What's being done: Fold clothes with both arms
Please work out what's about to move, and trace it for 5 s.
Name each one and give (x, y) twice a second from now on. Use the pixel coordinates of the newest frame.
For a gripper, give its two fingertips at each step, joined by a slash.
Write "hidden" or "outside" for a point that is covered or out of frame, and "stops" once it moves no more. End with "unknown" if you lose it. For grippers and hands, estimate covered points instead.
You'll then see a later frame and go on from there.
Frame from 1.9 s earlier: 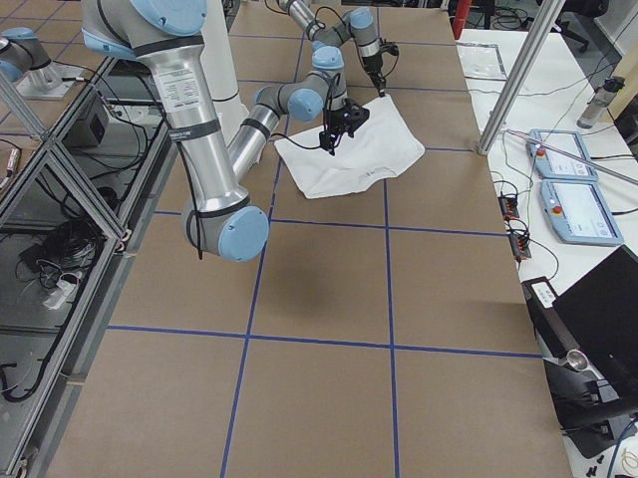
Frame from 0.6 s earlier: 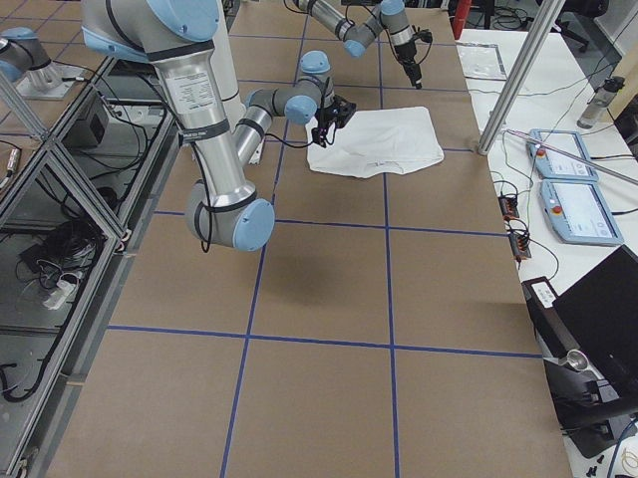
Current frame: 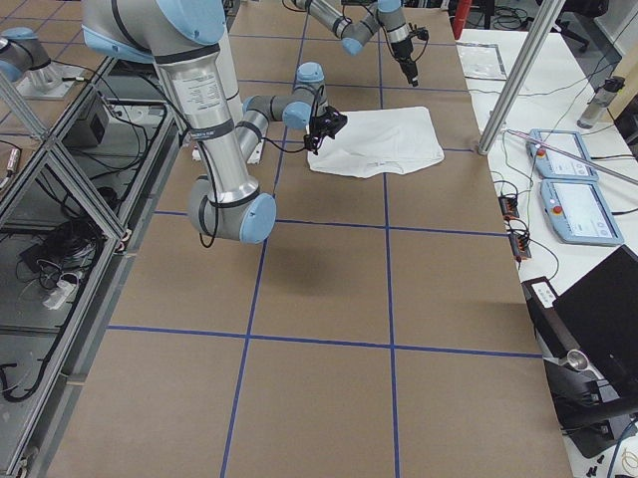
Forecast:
robot's left gripper: (411, 85)/(415, 88) (411, 85)/(415, 88) (411, 85)/(415, 88) (411, 85)/(415, 88) (411, 84)/(415, 87) (411, 84)/(415, 86) (411, 83)/(415, 86) (411, 83)/(415, 86) (408, 82)/(412, 84) (359, 91)/(363, 92) (318, 111)/(322, 114)
robot's right gripper: (332, 140)/(317, 154) (328, 151)/(313, 164) (324, 153)/(310, 166) (321, 157)/(309, 169) (320, 159)/(309, 170) (320, 161)/(311, 171) (319, 163)/(311, 172) (316, 168)/(315, 169) (316, 163)/(315, 164) (312, 154)/(312, 155) (309, 152)/(308, 153)

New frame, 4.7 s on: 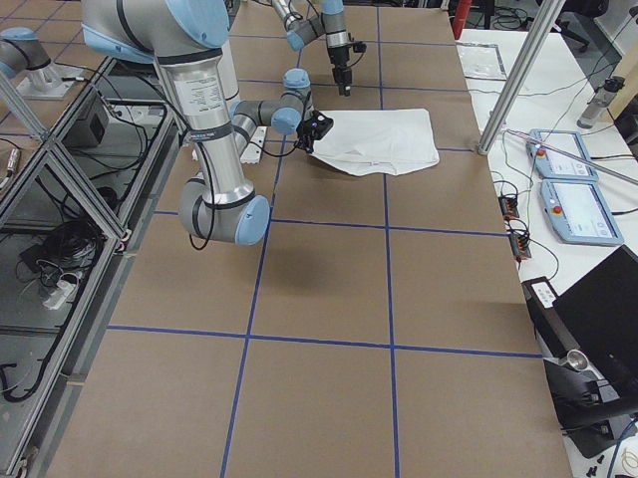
white cloth garment: (372, 140) (371, 141) (371, 141) (370, 141) (370, 141) (370, 141) (358, 139) (348, 138) (359, 139) (369, 140) (379, 141)
robot's left gripper: (337, 100)/(342, 101) (313, 113)/(318, 116) (311, 112)/(316, 116) (309, 112)/(314, 117) (307, 113)/(312, 118) (308, 115)/(309, 116) (303, 105)/(303, 105) (293, 90)/(293, 90) (336, 95)/(336, 95) (385, 100)/(385, 101) (400, 102)/(400, 102)
robot's right gripper: (311, 152)/(310, 153) (309, 152)/(308, 153) (308, 153)/(308, 154) (308, 154)/(307, 155) (308, 154)/(307, 154) (307, 154)/(307, 155) (300, 151)/(299, 152) (291, 136)/(290, 137) (338, 135)/(337, 136) (389, 141)/(389, 142) (415, 146)/(413, 148)

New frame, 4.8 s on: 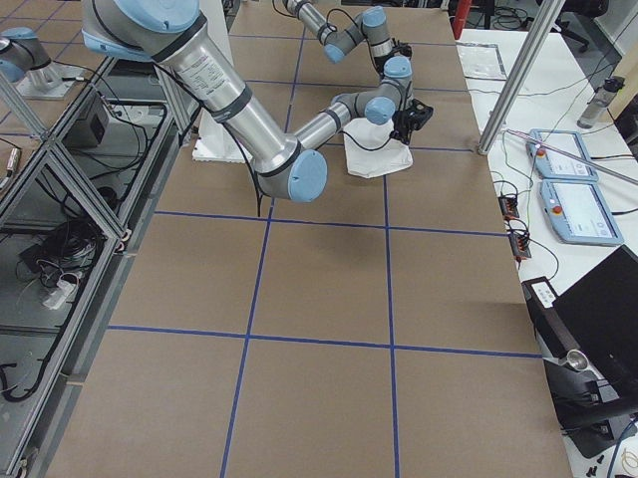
robot's left gripper: (398, 101)/(398, 101) (402, 98)/(405, 102) (401, 84)/(404, 89) (407, 50)/(403, 58) (406, 12)/(399, 23) outside/(378, 1) outside stops
robot's right gripper: (411, 144)/(410, 145) (425, 147)/(418, 157) (439, 169)/(430, 188) (442, 223)/(442, 247) (414, 247)/(419, 274) (377, 273)/(380, 304) (356, 282)/(358, 314) (350, 279)/(351, 311) (350, 281)/(352, 313) (352, 277)/(353, 309) (357, 273)/(359, 305)

